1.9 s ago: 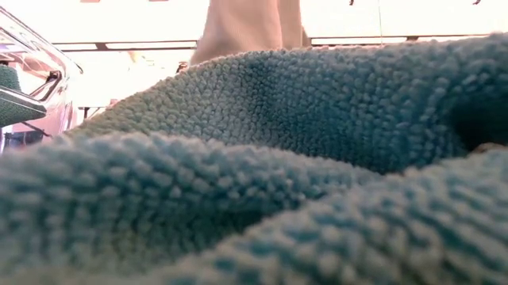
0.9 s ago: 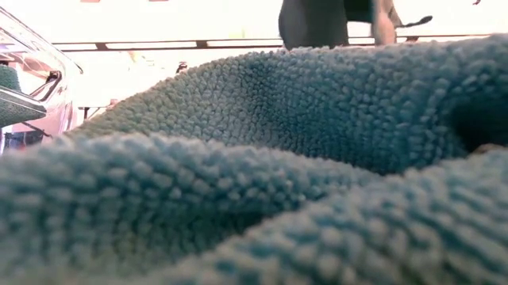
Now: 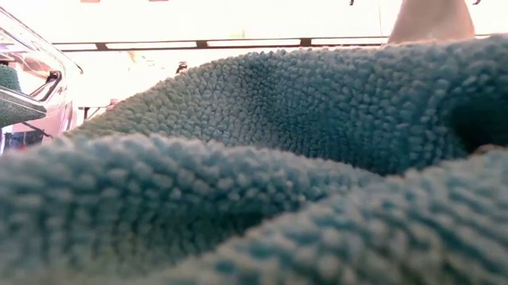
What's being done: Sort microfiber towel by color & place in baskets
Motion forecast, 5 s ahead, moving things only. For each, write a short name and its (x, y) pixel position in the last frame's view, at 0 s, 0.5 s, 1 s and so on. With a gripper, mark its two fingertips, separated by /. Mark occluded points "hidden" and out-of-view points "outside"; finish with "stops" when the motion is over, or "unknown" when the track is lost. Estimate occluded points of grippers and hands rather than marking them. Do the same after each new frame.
gray towel: (431, 46) (467, 44) (408, 36) (415, 27) (422, 19) (465, 28) (484, 36) hidden hidden (492, 48) (498, 48)
right gripper: outside outside outside outside outside outside outside (498, 55)/(506, 55) (490, 55)/(505, 56) (476, 40)/(500, 41) outside

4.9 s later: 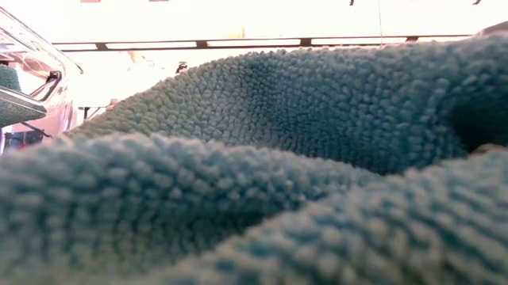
left gripper: outside outside outside (198, 82)/(210, 78) (177, 109)/(198, 104) (155, 141)/(187, 136) (147, 160)/(180, 156) (160, 165)/(172, 163) (167, 165)/(174, 163) (200, 107)/(208, 105) outside
right gripper: outside (343, 46)/(356, 45) outside outside outside outside outside outside outside outside (353, 26)/(358, 29)

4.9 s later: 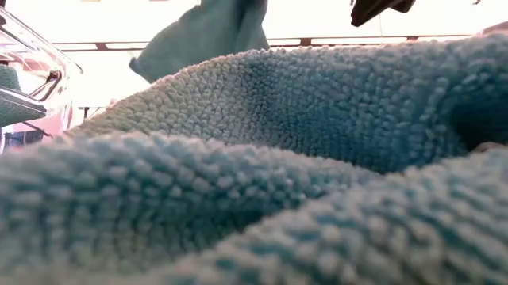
teal towel: (213, 57) (179, 45) (98, 36) (29, 49) (12, 73) (13, 89) stops
right gripper: (352, 23)/(357, 26) (356, 36)/(362, 39) (357, 41)/(364, 44) stops

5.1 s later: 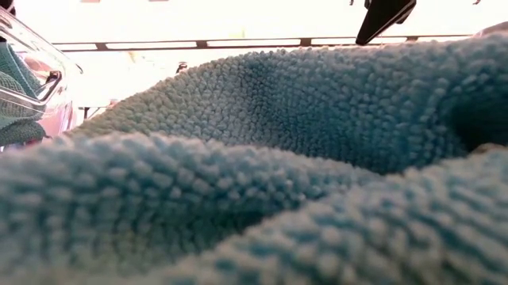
left gripper: outside (8, 71)/(20, 67) (12, 79)/(25, 75) (16, 85)/(32, 81) (17, 84)/(35, 78) (21, 89)/(40, 83) (36, 115)/(60, 109) (59, 151)/(86, 149) (76, 168)/(88, 168) (87, 161)/(95, 161) (108, 98)/(116, 97)
right gripper: (356, 43)/(362, 46) (357, 48)/(364, 50) (356, 46)/(363, 48) (356, 45)/(362, 48) (346, 46)/(352, 49) (334, 53)/(341, 56) (327, 75)/(337, 78) (327, 84)/(337, 86) stops

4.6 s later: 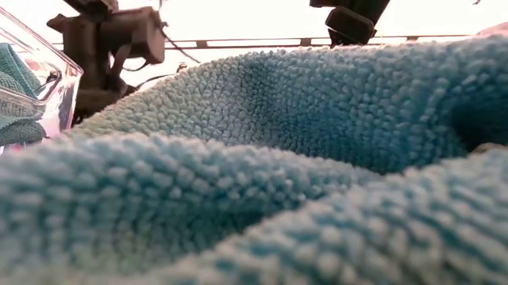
left gripper: (89, 158)/(97, 158) (113, 83)/(121, 81) outside outside outside outside outside outside outside outside outside
right gripper: (327, 85)/(337, 87) (327, 85)/(337, 87) (327, 85)/(337, 87) (328, 85)/(338, 87) (329, 85)/(338, 87) (340, 89)/(352, 91) (341, 89)/(354, 91) (341, 89)/(354, 91) (343, 89)/(359, 91) (348, 91)/(376, 93) (345, 83)/(377, 85)

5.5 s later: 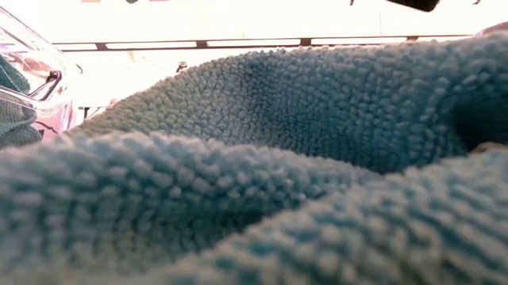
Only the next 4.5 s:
blue microfiber towel: (278, 174) (278, 174) (278, 174) (279, 174) (294, 180) (304, 184) (290, 182) (270, 158) (281, 141) (317, 119)
left gripper: (129, 2)/(134, 2) (148, 23)/(154, 21) (156, 35)/(163, 34) (153, 23)/(158, 22) (150, 20)/(155, 18) (150, 16)/(154, 14) (151, 16)/(155, 14) (150, 16)/(155, 14) outside outside
right gripper: outside outside outside (412, 105)/(475, 113) (408, 137)/(463, 140) (409, 162)/(448, 162) (413, 166)/(425, 166) (401, 146)/(413, 146) outside outside

